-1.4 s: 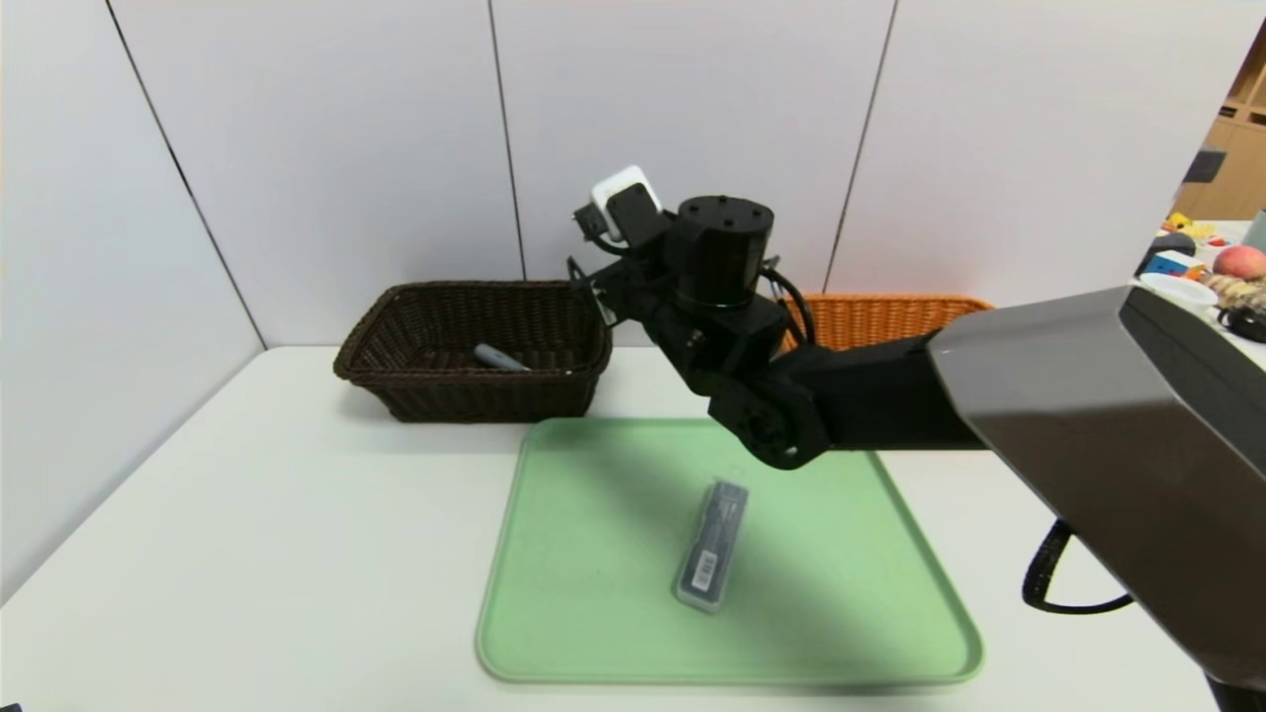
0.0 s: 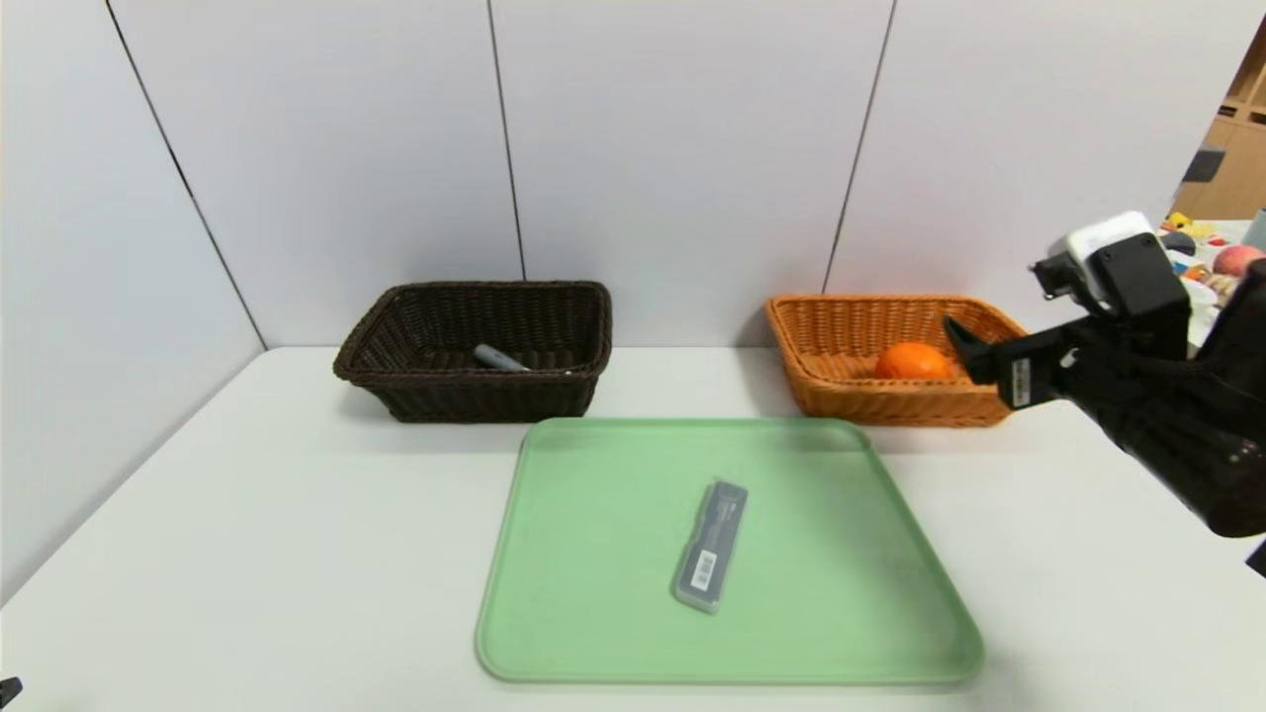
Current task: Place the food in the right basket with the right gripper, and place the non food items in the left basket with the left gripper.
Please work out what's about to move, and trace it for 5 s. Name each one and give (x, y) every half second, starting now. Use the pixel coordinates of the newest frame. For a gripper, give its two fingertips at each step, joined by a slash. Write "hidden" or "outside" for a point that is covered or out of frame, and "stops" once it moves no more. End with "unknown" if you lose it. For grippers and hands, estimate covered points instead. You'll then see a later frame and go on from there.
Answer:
robot's left gripper: (10, 691)/outside (13, 690)/outside (16, 693)/outside (15, 698)/outside (20, 701)/outside (40, 709)/outside (86, 647)/(202, 707) (247, 514)/(345, 583) (430, 441)/(528, 505) (573, 485)/(672, 566) (619, 493)/(717, 580)
robot's right gripper: (969, 330)/(1092, 291) (1087, 401)/(1238, 371) (1178, 410)/outside (1223, 480)/outside (1250, 510)/outside (1234, 538)/outside (1224, 555)/outside (1209, 570)/outside (1192, 590)/outside (1179, 605)/outside (1172, 623)/outside

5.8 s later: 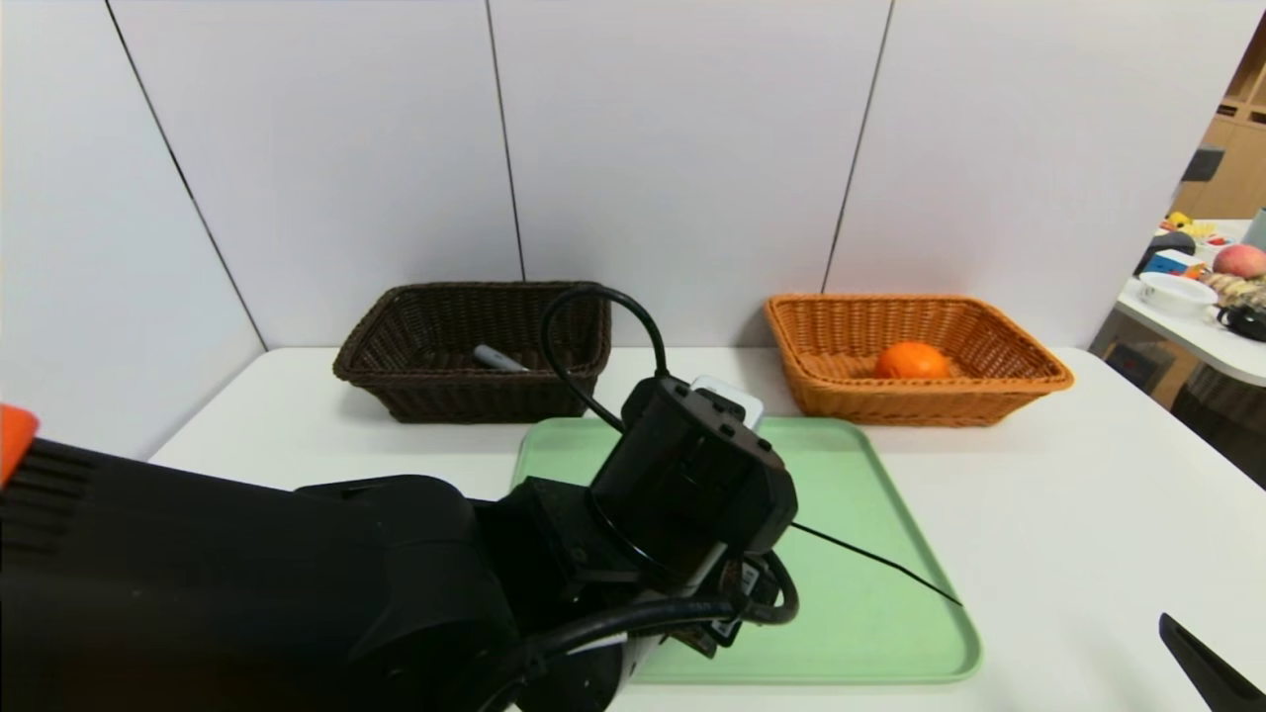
robot's left gripper: (653, 485)/(762, 549) (663, 509)/(766, 574) (653, 514)/(751, 569) (644, 512)/(738, 561) (636, 510)/(727, 556) (657, 527)/(704, 551) (667, 524)/(699, 540) (668, 515)/(700, 531) (666, 469)/(700, 484) (632, 384)/(670, 398) (553, 296)/(591, 305)

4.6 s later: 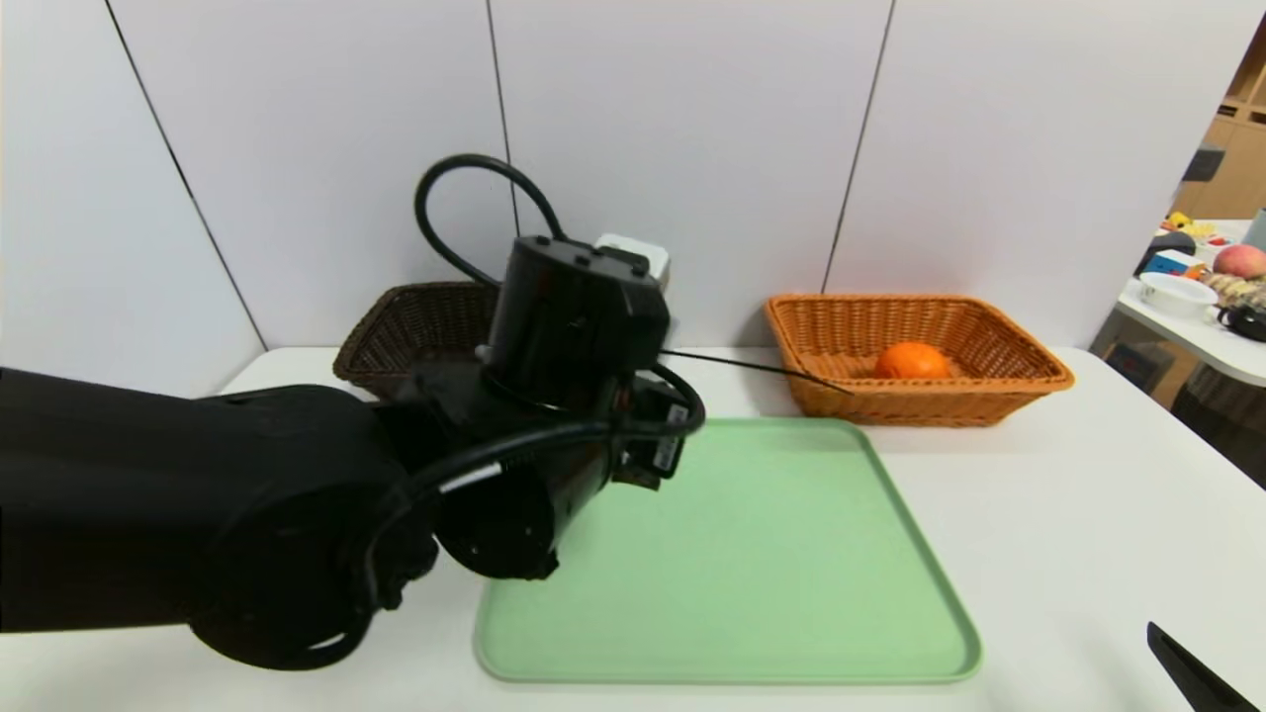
grey plastic case with barcode: hidden hidden (517, 260) (499, 274) (500, 303) hidden hidden hidden (508, 356) stops
robot's left gripper: (615, 360)/(653, 373) (539, 283)/(577, 291) (492, 255)/(526, 262) (478, 265)/(509, 271) (482, 298)/(510, 304) (489, 317)/(515, 323) (488, 320)/(515, 325) (476, 308)/(529, 318) (453, 290)/(525, 304) (380, 297)/(474, 314) (252, 333)/(374, 350)

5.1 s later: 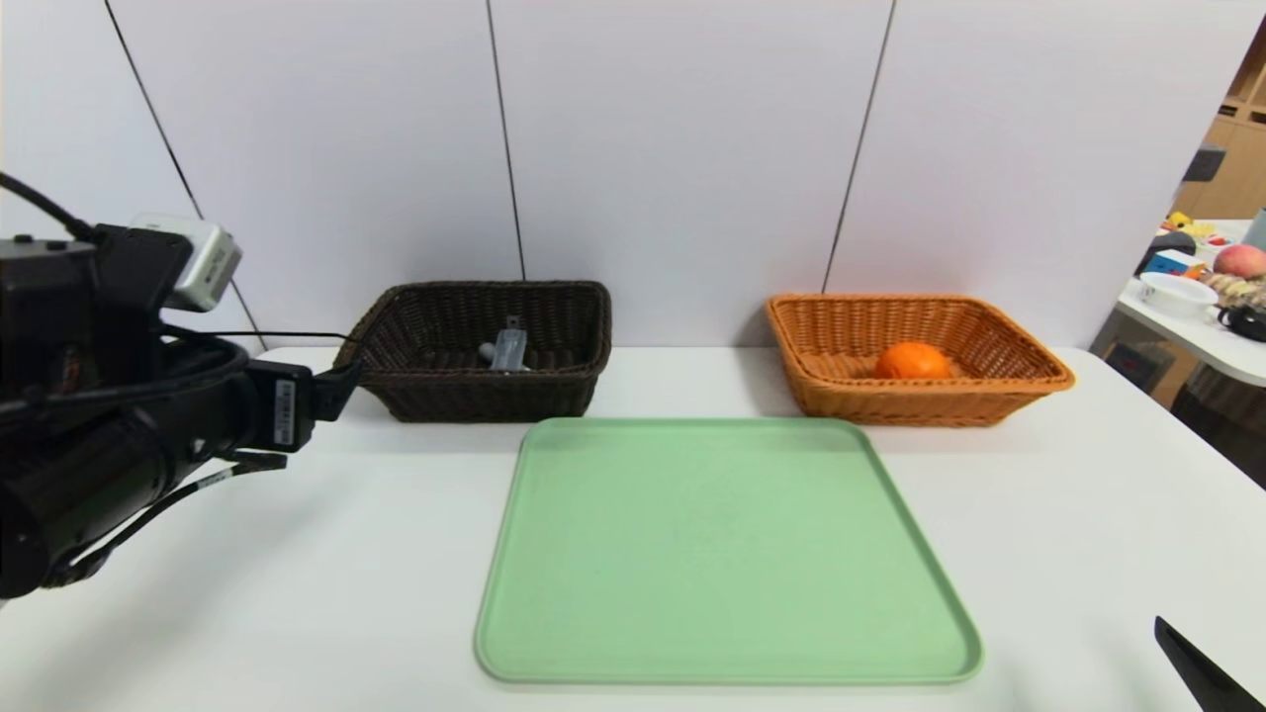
robot's left gripper: (216, 351)/(345, 367) (40, 476)/(206, 484) outside/(85, 562) outside/(33, 614) outside/(37, 664) outside outside outside outside outside outside
robot's right gripper: (1162, 630)/outside (1228, 622)/outside outside outside outside outside outside outside outside outside outside

